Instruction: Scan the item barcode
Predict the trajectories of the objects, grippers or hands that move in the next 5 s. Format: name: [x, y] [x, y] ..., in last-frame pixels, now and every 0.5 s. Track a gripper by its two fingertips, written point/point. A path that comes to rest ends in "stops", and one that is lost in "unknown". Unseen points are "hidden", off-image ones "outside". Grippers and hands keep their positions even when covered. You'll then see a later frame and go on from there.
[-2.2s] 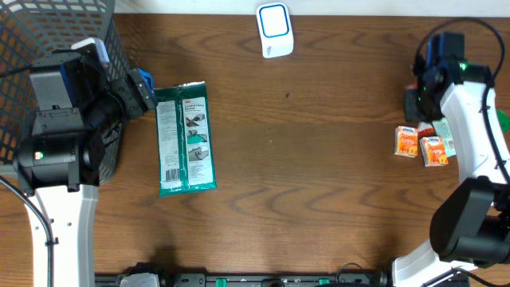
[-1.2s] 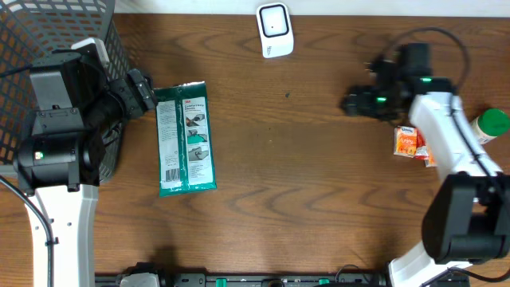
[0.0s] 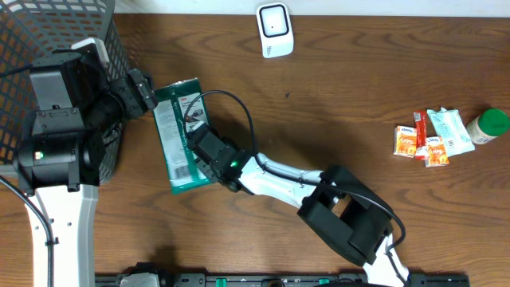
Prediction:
green 3M gloves packet: [184, 136] [195, 138] [200, 140] [200, 140] [212, 144] [231, 151] stops
right gripper: [202, 168]/[190, 143] [220, 162]/[207, 139] [217, 153]/[208, 134] [211, 154]/[204, 137] [225, 156]/[219, 141] [248, 154]/[242, 140] [245, 145]/[239, 128] [237, 148]/[232, 131] stops

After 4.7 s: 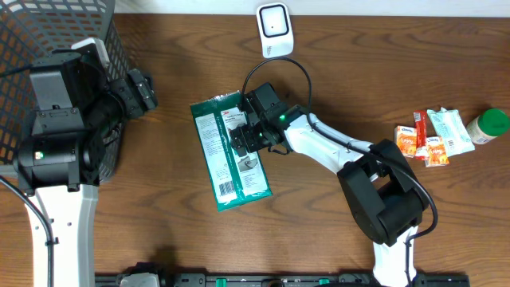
green 3M gloves packet: [231, 151] [231, 151] [231, 151] [231, 151] [231, 151] [232, 150] [233, 150] [233, 151] [229, 149] [228, 150] [243, 146]
left gripper: [148, 105]/[116, 116] [148, 105]/[116, 116] [154, 117]/[120, 128] [178, 129]/[143, 140] [197, 133]/[162, 144] [206, 136]/[171, 147] [210, 139]/[176, 149] [212, 139]/[178, 149] [213, 139]/[179, 149] [214, 139]/[179, 149] [210, 137]/[175, 147]
right gripper: [237, 148]/[231, 131] [237, 148]/[231, 131] [234, 150]/[230, 130] [229, 148]/[234, 123] [232, 145]/[243, 115] [234, 143]/[246, 113] [233, 145]/[245, 114] [231, 149]/[243, 116] [228, 150]/[238, 119] [230, 151]/[236, 128] [246, 146]/[252, 130]

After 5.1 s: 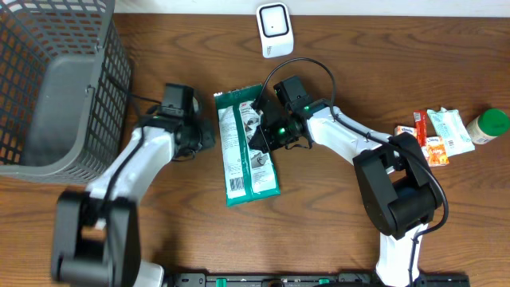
green 3M gloves packet: [246, 145] [249, 147] [258, 129] [269, 101] [261, 82] [276, 50] [266, 26] [238, 9] [245, 12] [240, 24] [241, 18]
left gripper: [210, 136]/[175, 147] [196, 135]/[160, 147] [192, 137]/[156, 149] [186, 138]/[152, 151] stops
right gripper: [250, 145]/[257, 130] [253, 147]/[258, 131] [263, 131]/[269, 121] [281, 120]/[282, 112] [277, 108]/[279, 100] [276, 69]/[278, 63] [262, 38]/[266, 32] [240, 10]/[245, 6] [245, 16]/[249, 11] [241, 26]/[244, 22] [242, 22]/[246, 17]

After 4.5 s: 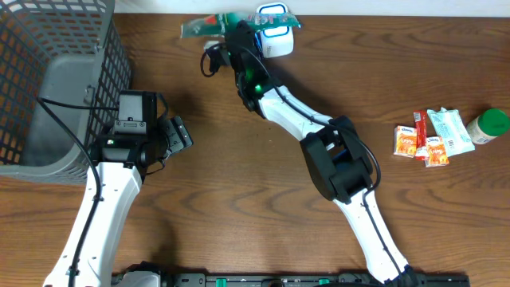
green 3M gloves packet: [240, 24] [241, 18] [243, 11] [286, 23] [353, 78] [397, 123] [399, 126] [402, 130] stops
right gripper: [241, 26]/[244, 22] [242, 22]/[246, 17] [243, 17]/[248, 13] [279, 21]/[284, 17] [341, 75]/[347, 72] [387, 112]/[395, 111] [384, 115]/[403, 113] [381, 117]/[411, 115] [379, 118]/[415, 116] stops

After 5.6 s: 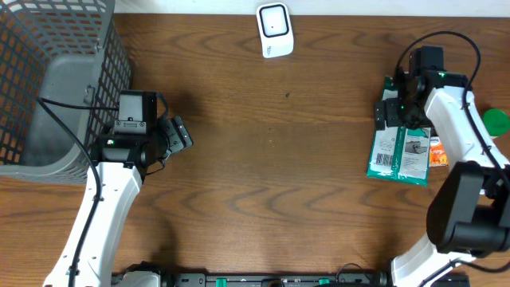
left gripper: [185, 136]/[151, 151] [185, 136]/[151, 151] [185, 136]/[151, 151] [185, 136]/[151, 151] [185, 136]/[151, 151] [185, 136]/[151, 151] [185, 136]/[151, 151] [185, 136]/[151, 151] [185, 136]/[151, 151] [167, 137]/[129, 151] [139, 149]/[100, 164]
right gripper: [379, 118]/[415, 116] [413, 135]/[464, 143] [436, 158]/[502, 169] [421, 187]/[495, 187] [415, 163]/[488, 162] [395, 163]/[457, 161] [374, 162]/[426, 160] [366, 162]/[414, 160] stops

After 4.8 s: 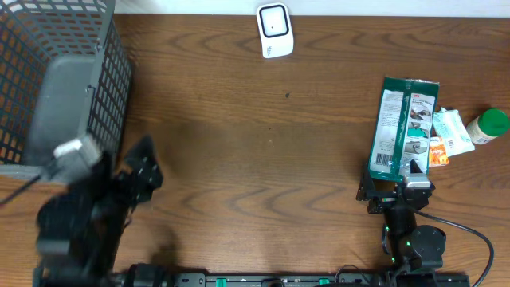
left gripper: [148, 137]/[108, 151] [126, 168]/[88, 182] [102, 180]/[64, 188] [100, 164]/[63, 165] [131, 150]/[97, 156] [148, 151]/[116, 161] [160, 157]/[125, 166] [167, 159]/[128, 163] stops

